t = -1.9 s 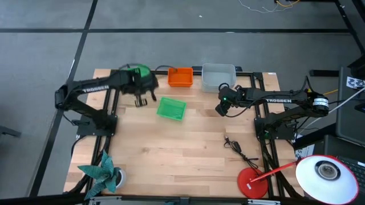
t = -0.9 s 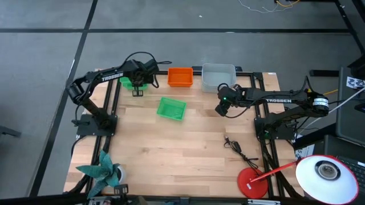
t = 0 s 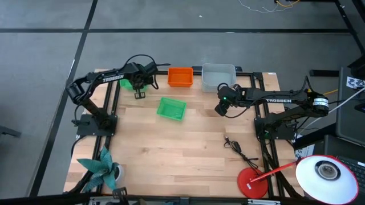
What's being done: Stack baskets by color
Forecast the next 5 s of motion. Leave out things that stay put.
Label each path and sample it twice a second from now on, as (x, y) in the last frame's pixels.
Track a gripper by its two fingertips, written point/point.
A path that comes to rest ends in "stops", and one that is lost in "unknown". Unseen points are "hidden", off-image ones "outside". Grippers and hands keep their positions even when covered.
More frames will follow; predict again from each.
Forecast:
green basket: (172, 108) (172, 108) (172, 108) (172, 108) (172, 108) (172, 108) (172, 108) (172, 108) (172, 108) (156, 97) (141, 82)
robot's left gripper: (138, 85)/(138, 85) (147, 85)/(147, 85) (137, 83)/(137, 83) (138, 85)/(138, 85) (137, 85)/(137, 85) (141, 84)/(141, 86) (172, 110)/(171, 112) (173, 116)/(173, 119) (172, 116)/(172, 120) (155, 107)/(155, 107) (134, 82)/(134, 82)

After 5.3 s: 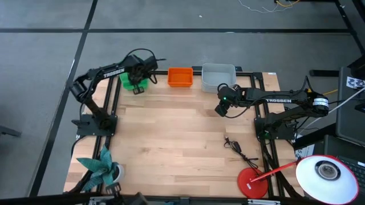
orange basket: (180, 77) (180, 77) (180, 77) (180, 77) (180, 77) (180, 77) (180, 77) (180, 77) (178, 77) (173, 77) (171, 77)
robot's left gripper: (133, 81)/(133, 81) (135, 85)/(135, 85) (136, 82)/(136, 84) (138, 85)/(139, 88) (131, 92)/(132, 95) (127, 87)/(127, 89) (147, 86)/(148, 88) (178, 76)/(179, 78) (169, 73)/(171, 75) (161, 72)/(162, 74) (177, 74)/(178, 77)

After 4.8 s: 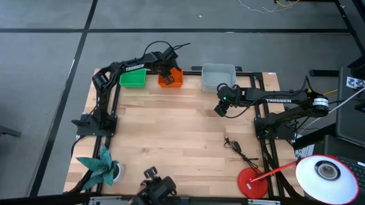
robot's left gripper: (166, 71)/(167, 74) (193, 74)/(194, 77) (167, 82)/(168, 85) (147, 83)/(149, 85) (142, 84)/(143, 86) (138, 88)/(139, 90) (137, 88)/(138, 90) (137, 87)/(138, 90) (131, 88)/(133, 91) (138, 107)/(139, 110) (152, 118)/(152, 121)
robot's right gripper: (219, 102)/(223, 98) (224, 102)/(228, 98) (209, 83)/(213, 80) (201, 79)/(204, 76) (200, 77)/(202, 74) (212, 78)/(215, 75) (214, 71)/(217, 68) (213, 69)/(216, 66) (213, 74)/(216, 71) (216, 115)/(217, 111) (217, 128)/(216, 124)

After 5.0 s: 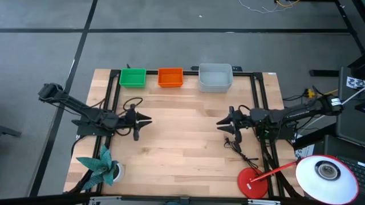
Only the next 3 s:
robot's left gripper: (152, 118)/(152, 121) (148, 119)/(148, 121) (145, 117)/(145, 119) stops
robot's right gripper: (217, 128)/(216, 124) (221, 128)/(220, 123) (224, 129)/(223, 125) (228, 128)/(226, 123) stops

